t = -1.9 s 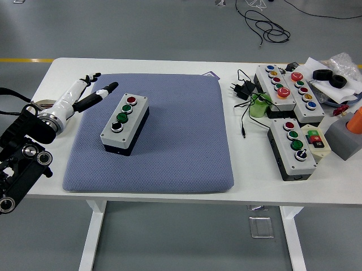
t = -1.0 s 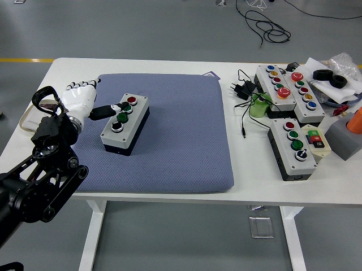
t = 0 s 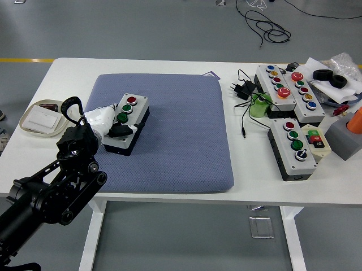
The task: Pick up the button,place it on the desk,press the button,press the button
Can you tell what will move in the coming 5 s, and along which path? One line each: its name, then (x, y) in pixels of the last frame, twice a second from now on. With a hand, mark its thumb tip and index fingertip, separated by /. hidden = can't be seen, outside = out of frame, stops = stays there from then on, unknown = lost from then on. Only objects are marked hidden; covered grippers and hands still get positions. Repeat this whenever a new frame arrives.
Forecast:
grey four-button control box: (126, 124) (125, 124) (126, 125) (137, 126) (155, 126) (162, 136) (160, 146) stops
white and black robot hand: (140, 125)/(117, 105) (141, 127)/(116, 106) (141, 126)/(118, 107) (149, 129)/(131, 108) (160, 133)/(152, 106) (165, 146)/(165, 116) (162, 154)/(167, 124) (159, 150)/(173, 109) (160, 132)/(169, 80) (176, 130)/(170, 102) (178, 138)/(171, 126)

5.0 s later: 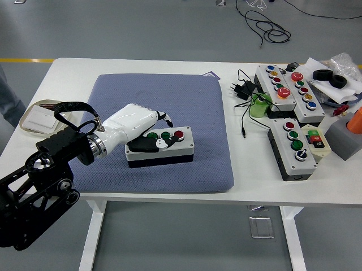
white and black robot hand: (178, 138)/(171, 126) (176, 146)/(168, 134) (176, 146)/(167, 134) (173, 145)/(166, 132) (183, 133)/(175, 122) (186, 144)/(179, 133) (184, 144)/(177, 133) (170, 118)/(161, 108) (124, 80)/(111, 66) (85, 68)/(77, 58) (66, 82)/(78, 84)

